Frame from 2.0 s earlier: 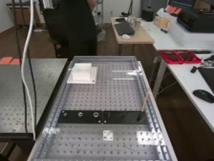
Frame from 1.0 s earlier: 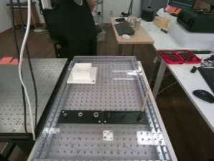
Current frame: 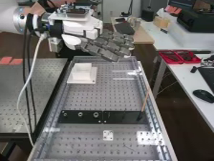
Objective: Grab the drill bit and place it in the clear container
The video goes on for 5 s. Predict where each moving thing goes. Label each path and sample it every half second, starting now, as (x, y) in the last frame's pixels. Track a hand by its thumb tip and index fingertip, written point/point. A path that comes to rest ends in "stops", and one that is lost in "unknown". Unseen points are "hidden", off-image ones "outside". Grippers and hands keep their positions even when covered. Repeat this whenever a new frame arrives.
white and gray robot hand: (117, 60)/(130, 54) (116, 95)/(127, 92) (114, 118)/(124, 116) (117, 135)/(128, 135) (125, 137)/(136, 137) (130, 139)/(142, 139) (132, 141)/(143, 141) (134, 141)/(146, 140) (134, 141)/(146, 140) (134, 142)/(145, 141) (136, 143)/(147, 142)
human hand in black glove on the left: outside (96, 12)/(100, 15) (98, 17)/(101, 20) (99, 21)/(103, 24) (101, 22)/(105, 26) (102, 23)/(106, 27) (102, 24)/(106, 29) stops
bare human hand on the right: outside (95, 18)/(92, 21) (99, 27)/(97, 31) (101, 35)/(100, 40) stops

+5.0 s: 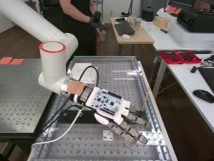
white and gray robot hand: (136, 143)/(147, 142) (137, 143)/(148, 142) (137, 143)/(149, 143) (138, 143)/(149, 143) (142, 118)/(154, 115) (147, 92)/(158, 87) (148, 65)/(158, 60) (144, 41)/(153, 38) (141, 40)/(147, 33) (138, 50)/(144, 44) (139, 61)/(145, 57)
human hand in black glove on the left: (103, 25)/(107, 29) (103, 25)/(107, 29) (103, 25)/(107, 29) (103, 25)/(107, 30) (103, 17)/(108, 21) (103, 9)/(108, 12) (103, 3)/(108, 5) (101, 1)/(107, 3) (101, 4)/(107, 5) (102, 8)/(107, 10) (103, 13)/(108, 15)

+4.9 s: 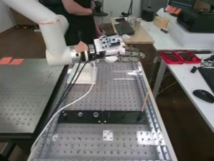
white and gray robot hand: (139, 60)/(145, 56) (138, 65)/(144, 62) (138, 71)/(143, 67) (137, 77)/(142, 73) (137, 70)/(145, 65) (137, 63)/(146, 58) (134, 59)/(143, 53) (131, 54)/(141, 48) (130, 52)/(140, 45) (129, 50)/(138, 42) (127, 48)/(136, 40)
human hand in black glove on the left: (103, 13)/(108, 14) (103, 14)/(108, 16) (103, 16)/(108, 18) (103, 17)/(108, 19) (101, 10)/(105, 13) (99, 4)/(103, 6) (98, 2)/(102, 3) (97, 0)/(101, 1) outside outside outside
bare human hand on the right: (101, 34)/(100, 39) (101, 35)/(100, 39) (101, 35)/(100, 40) (101, 35)/(100, 41) (110, 33)/(113, 34) (118, 30)/(124, 28) (117, 30)/(124, 28) (117, 29)/(124, 28) outside outside outside

